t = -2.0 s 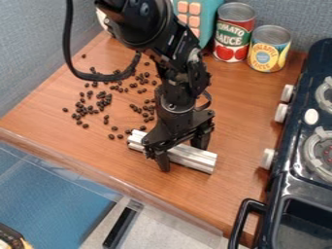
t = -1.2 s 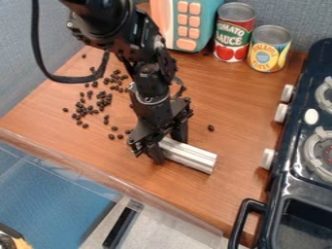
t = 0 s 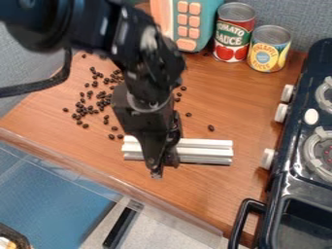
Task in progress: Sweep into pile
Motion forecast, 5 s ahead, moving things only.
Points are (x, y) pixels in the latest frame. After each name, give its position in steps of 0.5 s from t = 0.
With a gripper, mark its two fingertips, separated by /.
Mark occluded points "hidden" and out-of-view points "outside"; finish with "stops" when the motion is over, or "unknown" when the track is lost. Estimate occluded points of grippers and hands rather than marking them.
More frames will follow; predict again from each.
silver metal bar: (177, 151) (167, 161) (170, 160) (169, 155) (161, 132) (130, 115) (110, 104) (99, 92) (91, 83) (82, 76) (98, 75)
black beans: (123, 98) (123, 98) (123, 98) (123, 98) (123, 97) (120, 93) (116, 88) (112, 85) (109, 82) (106, 80) (106, 80)
black robot gripper: (170, 166)/(172, 149) (164, 176)/(160, 156) (164, 174)/(161, 156) (163, 168)/(160, 151) (155, 144)/(151, 128) (126, 128)/(121, 113) (107, 117)/(102, 102) (96, 106)/(91, 91) (90, 95)/(84, 81) (81, 89)/(76, 74) (96, 89)/(90, 73)

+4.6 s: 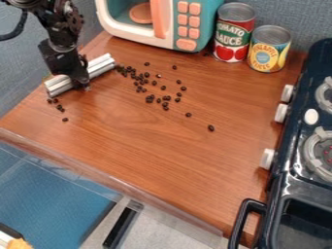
silver metal bar: (80, 75) (103, 75) (125, 75) (171, 103) (232, 150) (229, 153) (230, 133) (217, 114) (186, 99) (155, 89) (127, 81)
black beans: (106, 80) (106, 80) (106, 81) (106, 81) (106, 81) (106, 81) (106, 81) (106, 81) (104, 80) (98, 79) (90, 77)
black robot gripper: (79, 88)/(74, 73) (100, 89)/(94, 74) (121, 90)/(114, 74) (168, 118)/(159, 103) (232, 165)/(221, 152) (229, 168)/(218, 155) (230, 147)/(219, 135) (219, 127)/(208, 117) (188, 111)/(177, 102) (158, 100)/(147, 92) (131, 91)/(120, 84)

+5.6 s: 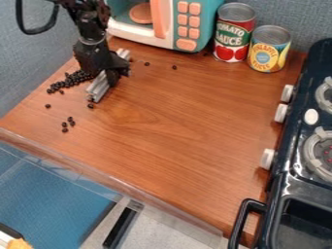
silver metal bar: (108, 75) (102, 75) (113, 69) (145, 58) (173, 73) (173, 76) (172, 79) (158, 78) (137, 75) (125, 73) (118, 72)
black robot gripper: (113, 86)/(101, 79) (107, 86)/(96, 79) (117, 80)/(105, 73) (149, 70)/(136, 62) (177, 86)/(164, 77) (177, 88)/(164, 80) (176, 91)/(164, 83) (162, 89)/(150, 82) (142, 85)/(130, 79) (131, 82)/(119, 77) (124, 81)/(112, 76)

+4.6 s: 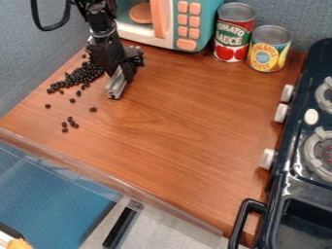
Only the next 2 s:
silver metal bar: (122, 72) (116, 72) (110, 72) (122, 57) (160, 45)
black robot gripper: (129, 82)/(117, 76) (123, 81)/(111, 76) (117, 81)/(105, 75) (128, 66)/(116, 60) (164, 57)/(151, 48)

